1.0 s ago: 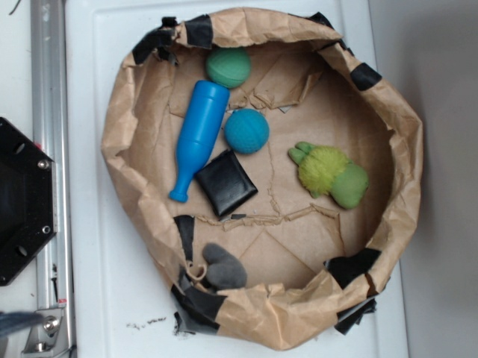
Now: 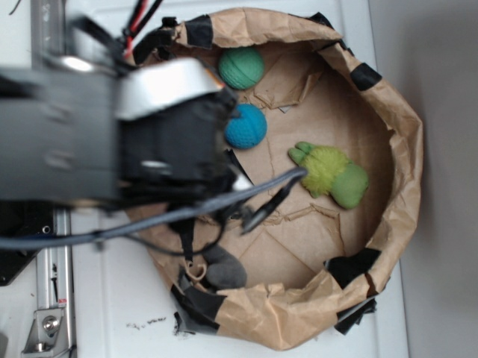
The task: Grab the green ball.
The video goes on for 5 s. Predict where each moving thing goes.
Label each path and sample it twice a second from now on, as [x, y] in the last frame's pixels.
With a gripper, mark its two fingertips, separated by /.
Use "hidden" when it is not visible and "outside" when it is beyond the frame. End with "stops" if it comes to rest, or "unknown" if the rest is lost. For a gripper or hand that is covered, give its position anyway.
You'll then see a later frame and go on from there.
blue ball: [245, 126] [244, 125] [243, 124] hidden hidden hidden hidden [249, 127] [258, 133] [269, 140] [276, 144]
blue plastic bottle: hidden hidden [199, 137] [199, 137] [198, 136] [196, 134] [199, 129] [209, 121] [214, 125] [218, 133] [220, 137]
brown paper bag with black tape: [263, 176] [266, 176] [269, 176] [270, 177] [271, 178] [270, 177] stops
black robot gripper: [213, 116]/[235, 179] [240, 78]/[253, 140] [254, 59]/[249, 119] [253, 61]/[246, 123] [247, 64]/[236, 129] [240, 65]/[225, 134] [243, 63]/[229, 128] [258, 57]/[245, 118] [268, 56]/[255, 114] [275, 56]/[264, 113] [280, 56]/[269, 112]

